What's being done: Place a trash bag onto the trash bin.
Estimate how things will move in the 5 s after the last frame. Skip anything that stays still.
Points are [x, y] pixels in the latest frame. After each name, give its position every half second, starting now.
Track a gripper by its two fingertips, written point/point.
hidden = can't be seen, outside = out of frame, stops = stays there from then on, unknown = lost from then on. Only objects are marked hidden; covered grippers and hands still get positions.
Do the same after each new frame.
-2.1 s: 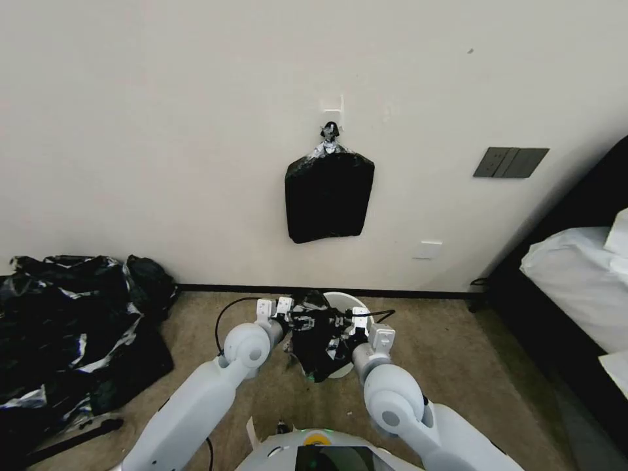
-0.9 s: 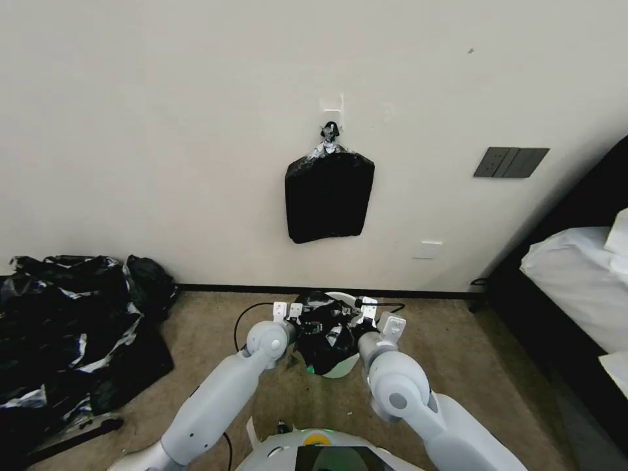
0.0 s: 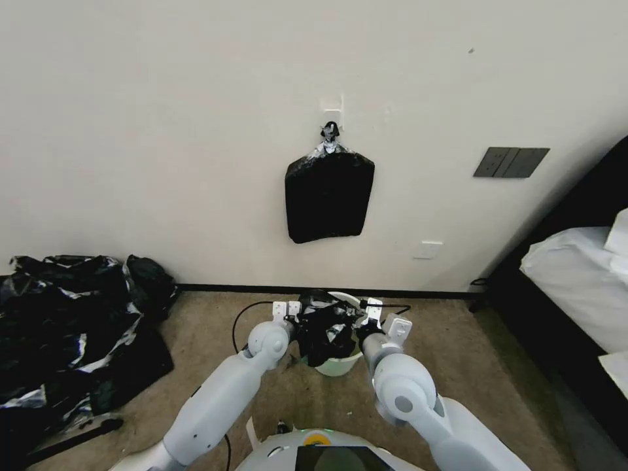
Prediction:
black trash bag: [326, 328] [320, 303] [327, 297] [324, 297] [319, 298] [315, 298] [320, 298] [318, 303] [315, 305] [314, 303] [307, 296]
pale green trash bin: [333, 334] [325, 307] [321, 308] [319, 304] [318, 299] [318, 295] [320, 294] [320, 297] [321, 302] [323, 304] [320, 299]
robot's left gripper: [308, 318]/[308, 318] [296, 293]/[296, 293] [288, 290]/[288, 290] [286, 285]/[287, 286] [283, 283]/[283, 283] [283, 276]/[284, 276] [286, 273]/[287, 273] [287, 278]/[288, 278] [290, 281]/[291, 281] [291, 278]/[292, 278] [284, 271]/[285, 271]
robot's right gripper: [347, 304]/[347, 304] [354, 288]/[354, 288] [378, 272]/[378, 271] [376, 284]/[375, 284] [377, 275]/[356, 278] [345, 267]/[316, 294] [333, 269]/[317, 289] [321, 268]/[318, 272] [323, 248]/[323, 248] [331, 253]/[331, 253] [343, 253]/[343, 253]

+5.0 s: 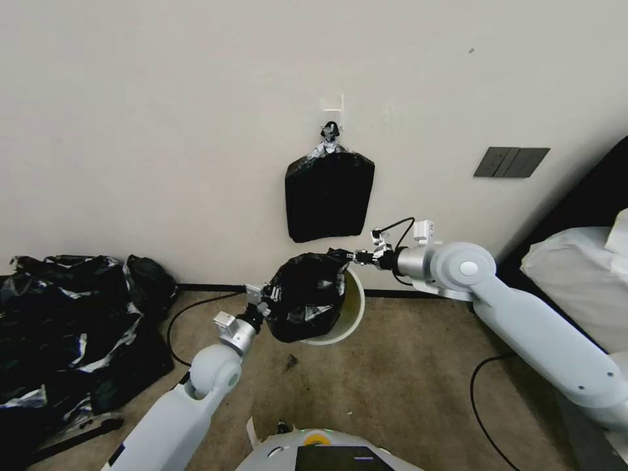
black trash bag: [307, 296] [306, 289] [304, 287] [305, 281] [305, 281] [308, 279] stops
pale green trash bin: [320, 299] [318, 291] [315, 287] [313, 281] stops
robot's right gripper: [343, 253]/[343, 253] [348, 252]/[345, 251] [373, 236]/[357, 230] [357, 279]/[334, 261] [350, 278]/[334, 269] [350, 272]/[350, 271] [359, 270]/[359, 270] [366, 273]/[366, 273] [355, 284]/[355, 284] [385, 274]/[370, 267] [351, 254]/[323, 268]

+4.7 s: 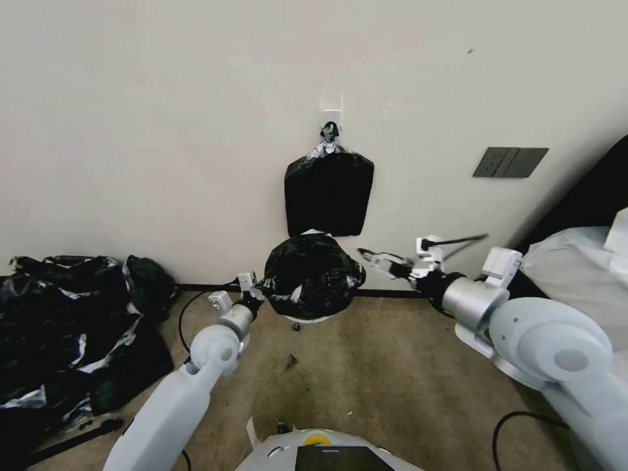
black trash bag: [312, 277] [311, 282] [315, 285] [316, 287] [317, 289] [314, 280] [310, 271] [305, 268] stops
pale green trash bin: [310, 277] [311, 281] [315, 283] [316, 283] [317, 284] [314, 277] [310, 270] [305, 267] stops
robot's left gripper: [278, 270]/[278, 270] [278, 264]/[279, 264] [282, 262]/[282, 262] [282, 262]/[283, 262] [281, 264]/[282, 264] [279, 263]/[279, 263] [277, 264]/[277, 264] [275, 268]/[275, 268] [266, 265]/[266, 265] [270, 266]/[270, 266] [272, 267]/[272, 267]
robot's right gripper: [388, 258]/[367, 251] [334, 268]/[311, 293] [318, 282]/[304, 305] [314, 297]/[310, 304] [302, 326]/[302, 326] [313, 329]/[313, 329] [326, 320]/[326, 320] [344, 306]/[344, 306] [372, 287]/[364, 291] [353, 282]/[330, 279] [355, 280]/[330, 276]

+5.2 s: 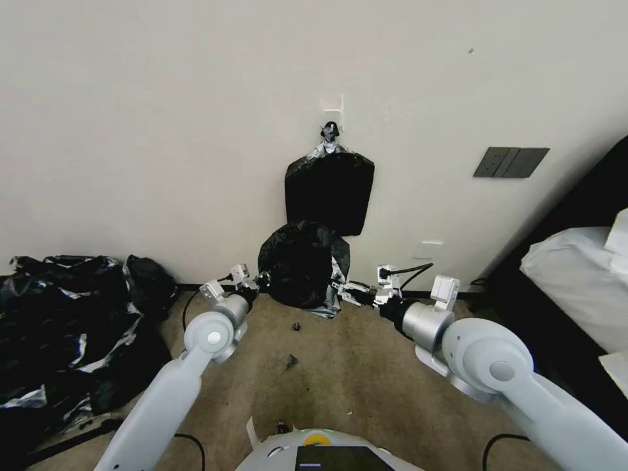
black trash bag: [304, 268] [303, 268] [303, 267] [310, 268] [311, 271] [316, 279] [322, 288] [328, 296] [330, 295] [334, 296] [341, 299]
pale green trash bin: [304, 267] [303, 267] [303, 266] [308, 267] [311, 270] [316, 278] [322, 287] [328, 296] [330, 295] [334, 296] [341, 299]
robot's left gripper: [273, 267]/[273, 267] [273, 267]/[273, 267] [273, 268]/[273, 268] [276, 270]/[276, 270] [281, 271]/[281, 271] [279, 270]/[279, 269] [283, 275]/[283, 275] [293, 281]/[293, 281] [295, 279]/[295, 279] [297, 280]/[297, 280] [300, 281]/[301, 281]
robot's right gripper: [351, 282]/[328, 278] [341, 281]/[331, 279] [346, 274]/[346, 274] [360, 273]/[360, 273] [355, 281]/[355, 281] [369, 286]/[362, 285] [390, 283]/[366, 280] [350, 271]/[325, 277] [324, 288]/[316, 288] [315, 287]/[315, 287] [323, 292]/[323, 292]

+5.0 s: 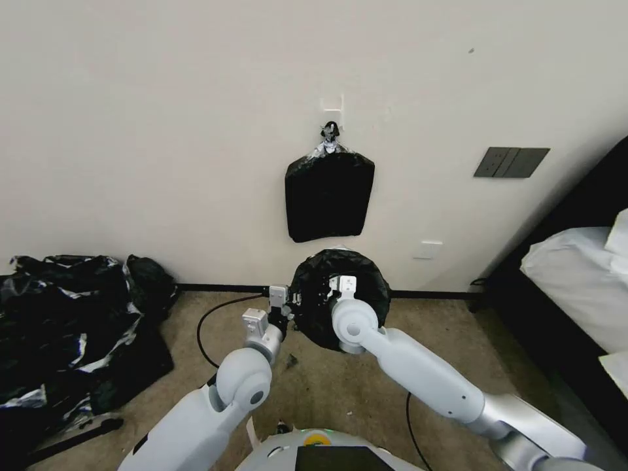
black trash bag: [341, 299] [342, 301] [341, 301] [332, 300] [337, 315] [346, 332] [347, 338] [349, 338] stops
pale green trash bin: [341, 299] [342, 301] [341, 301] [332, 301] [337, 316] [345, 333] [347, 339] stops
robot's left gripper: [300, 281]/[301, 281] [300, 283]/[301, 283] [301, 282]/[301, 282] [296, 286]/[296, 286] [300, 307]/[301, 307] [314, 322]/[314, 322] [311, 331]/[319, 329] [300, 321]/[322, 317] [287, 307]/[314, 302] [219, 270]/[252, 276] [182, 311]/[222, 316]
robot's right gripper: [323, 292]/[323, 292] [329, 296]/[329, 296] [328, 296]/[328, 296] [325, 291]/[315, 290] [362, 259]/[331, 263] [367, 254]/[332, 256] [367, 255]/[332, 257] [369, 254]/[334, 256] [371, 258]/[336, 260] [406, 273]/[371, 275] [419, 327]/[380, 330]

